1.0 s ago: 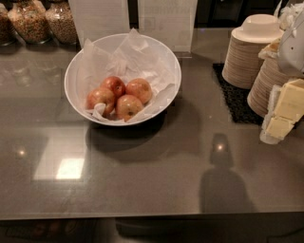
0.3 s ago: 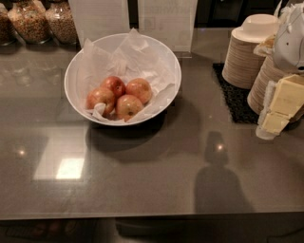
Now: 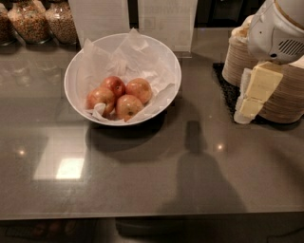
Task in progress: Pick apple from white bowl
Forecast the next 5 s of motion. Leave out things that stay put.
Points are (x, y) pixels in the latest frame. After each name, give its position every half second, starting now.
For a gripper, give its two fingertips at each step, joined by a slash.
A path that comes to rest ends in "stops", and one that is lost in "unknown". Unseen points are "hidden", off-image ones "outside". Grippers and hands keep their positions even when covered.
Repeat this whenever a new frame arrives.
robot gripper: (242, 120)/(234, 37) (218, 109)/(210, 33) (194, 98)/(186, 30) (168, 87)/(159, 24) (144, 70)/(139, 10) (129, 58)/(132, 1) (125, 65)/(134, 2) (113, 85)/(125, 28) (110, 95)/(122, 42) (107, 103)/(122, 52) (105, 104)/(121, 53)

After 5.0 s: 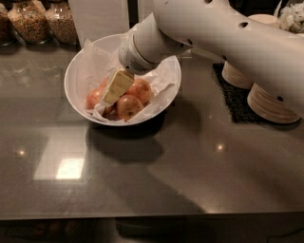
red apple: (101, 101) (101, 101) (101, 101) (100, 102) (96, 105) (96, 105) (95, 103) (95, 98) (94, 90) (89, 66) (85, 42)
white bowl: (123, 80) (123, 80) (123, 80) (122, 81) (119, 84) (118, 84) (118, 84) (120, 82) stops
red-yellow apple: (130, 108) (130, 108) (130, 108) (130, 109) (126, 112) (125, 113) (123, 112) (120, 110) stops
white paper liner: (126, 77) (126, 77) (126, 77) (126, 79) (123, 83) (122, 83) (123, 83) (124, 80) (123, 78) (121, 79) (119, 79)
robot gripper: (105, 104)/(121, 53) (98, 103)/(113, 50) (96, 108)/(105, 55) (94, 115)/(96, 62) (92, 122)/(93, 69) (91, 121)/(92, 74) (89, 118)/(90, 87) (88, 113)/(91, 84) (87, 104)/(89, 77) (79, 78)/(84, 53) (71, 52)/(80, 29)

